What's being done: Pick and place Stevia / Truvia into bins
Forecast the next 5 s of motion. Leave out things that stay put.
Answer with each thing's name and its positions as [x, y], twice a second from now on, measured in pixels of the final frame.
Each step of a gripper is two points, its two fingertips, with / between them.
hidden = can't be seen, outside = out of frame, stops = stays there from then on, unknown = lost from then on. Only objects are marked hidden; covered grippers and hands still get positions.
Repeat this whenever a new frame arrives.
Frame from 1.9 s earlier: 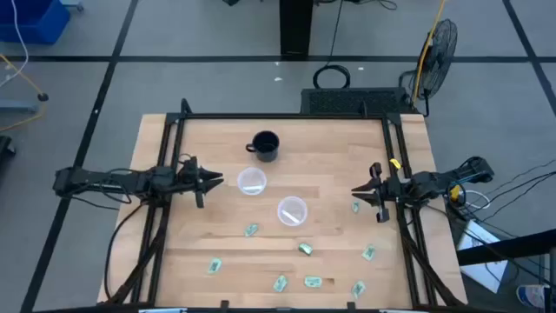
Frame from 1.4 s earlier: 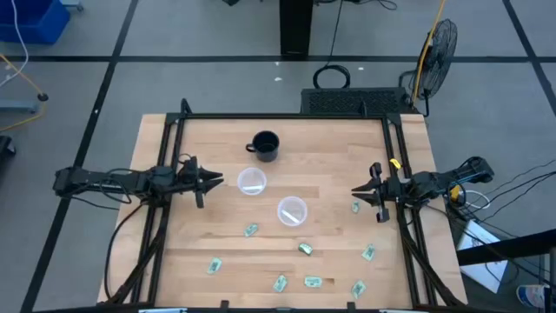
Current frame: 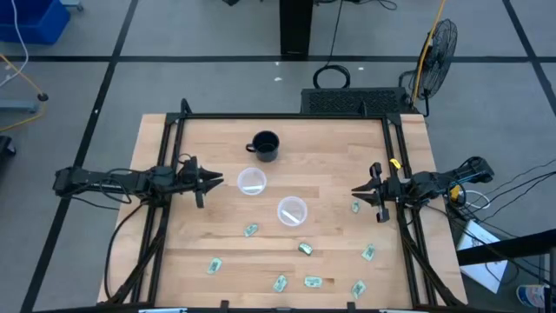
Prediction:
robot's left gripper: [223, 176]/[224, 180] [223, 176]/[224, 180] [223, 176]/[224, 180] [223, 176]/[224, 180] [223, 176]/[224, 180] [223, 175]/[224, 180] [222, 171]/[223, 176] [219, 163]/[220, 167] [219, 160]/[220, 164] [236, 176]/[237, 182] [247, 217]/[247, 223]

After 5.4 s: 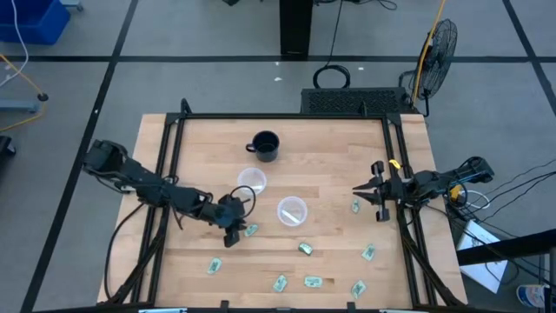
green sweetener packet: [251, 230] [251, 230] [250, 229] [248, 229] [250, 228] [250, 229] hidden hidden [250, 186] [250, 186] hidden
robot's left gripper: [245, 223]/[246, 228] [247, 222]/[248, 227] [249, 224]/[250, 228] [251, 224]/[251, 224] [250, 222]/[250, 225] [247, 219]/[248, 226] [249, 210]/[249, 211] [250, 180]/[250, 180] [250, 181]/[250, 182] [252, 176]/[252, 180] [267, 162]/[267, 166]
robot's right gripper: [353, 192]/[353, 190] [352, 187]/[352, 182] [351, 184]/[352, 175] [351, 184]/[352, 176] [351, 184]/[352, 176] [351, 184]/[352, 176] [351, 185]/[352, 176] [351, 184]/[352, 176] [351, 184]/[352, 176] [352, 183]/[353, 174] [344, 182]/[346, 172]

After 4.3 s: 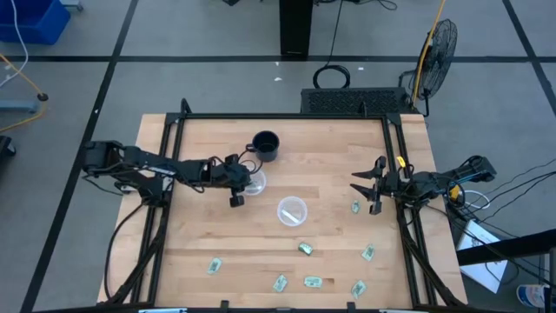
green sweetener packet: [355, 207] hidden hidden hidden hidden hidden hidden [341, 200] hidden hidden hidden
robot's left gripper: [250, 180]/[251, 183] [262, 167]/[262, 171] [267, 162]/[267, 166] [262, 165]/[262, 170] [262, 165]/[263, 170] [264, 164]/[264, 169] [264, 164]/[265, 169] [264, 164]/[264, 169] [264, 164]/[265, 168] [257, 159]/[258, 164] [244, 203]/[243, 207]
robot's right gripper: [351, 184]/[352, 175] [352, 180]/[353, 170] [338, 192]/[339, 183] [351, 197]/[354, 190] [352, 202]/[355, 194] [350, 210]/[351, 203] [353, 206]/[354, 199] [342, 199]/[342, 199] [311, 204]/[311, 203] [286, 212]/[286, 211] [287, 214]/[286, 208]

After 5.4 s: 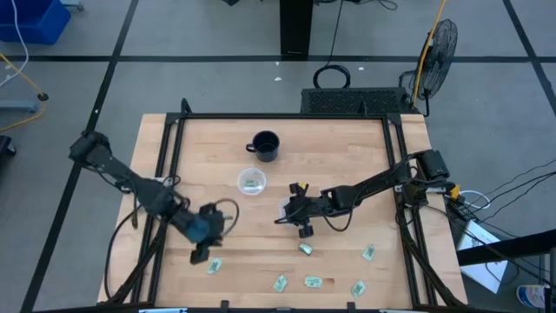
green sweetener packet: [215, 265] [215, 265] hidden hidden hidden hidden hidden hidden [254, 186] stops
robot's left gripper: [223, 241]/[222, 246] [212, 257]/[212, 267] [213, 253]/[214, 263] [220, 248]/[220, 248] [228, 206]/[228, 206] [245, 181]/[245, 181] [253, 180]/[253, 181] [255, 178]/[255, 184] [258, 169]/[259, 176] stops
robot's right gripper: [283, 215]/[282, 207] [278, 214]/[277, 207] [276, 214]/[275, 206] [275, 214]/[274, 206] [278, 220]/[277, 213] [297, 207]/[298, 199] [298, 207]/[299, 200] [309, 240]/[308, 232] [308, 255]/[306, 246] [306, 255]/[304, 243] [305, 248]/[304, 244]

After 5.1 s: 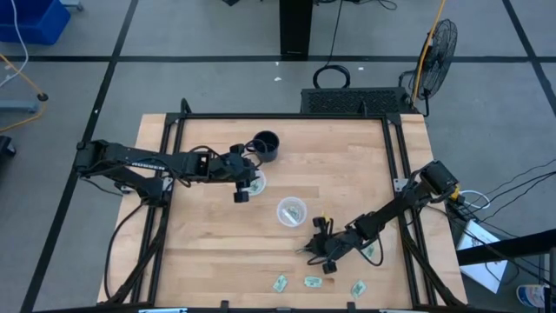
green sweetener packet: [301, 250] [301, 224] hidden hidden hidden [292, 206] stops
green sweetener packet: [368, 252] [368, 252] [368, 252] [368, 252] [368, 252] [368, 252] hidden hidden hidden hidden [319, 223]
robot's right gripper: [305, 246]/[304, 244] [303, 225]/[303, 225] [297, 205]/[297, 205] [293, 208]/[293, 208] [291, 205]/[290, 201] [334, 218]/[334, 213] [374, 257]/[379, 252] [369, 250]/[373, 245] [369, 251]/[372, 247] [361, 251]/[362, 251] [318, 210]/[318, 210]

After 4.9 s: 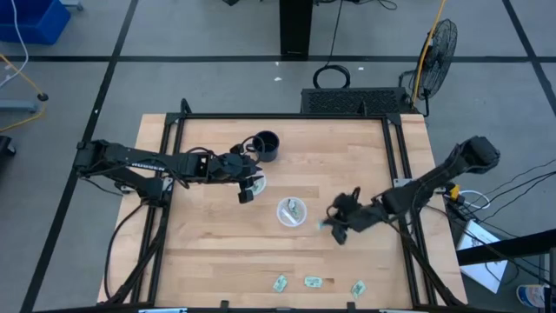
green sweetener packet: [322, 224] [308, 219] [293, 214] stops
green sweetener packet: [280, 283] [280, 283] [280, 283] [280, 283] [280, 283] [280, 283] [280, 283] [280, 283] [280, 283] [280, 260] hidden
robot's left gripper: [262, 169]/[263, 176] [263, 168]/[264, 174] [262, 165]/[264, 171] [263, 165]/[265, 172] [268, 190]/[268, 197] [270, 247]/[267, 253] [284, 270]/[280, 276] [288, 280]/[283, 285] [285, 276]/[279, 284] [280, 258]/[280, 260] [254, 185]/[254, 186]
robot's right gripper: [323, 222]/[323, 222] [301, 193]/[301, 193] [291, 207]/[292, 207] [290, 207]/[291, 203] [303, 195]/[303, 192] [310, 199]/[310, 195] [312, 199]/[312, 196] stops

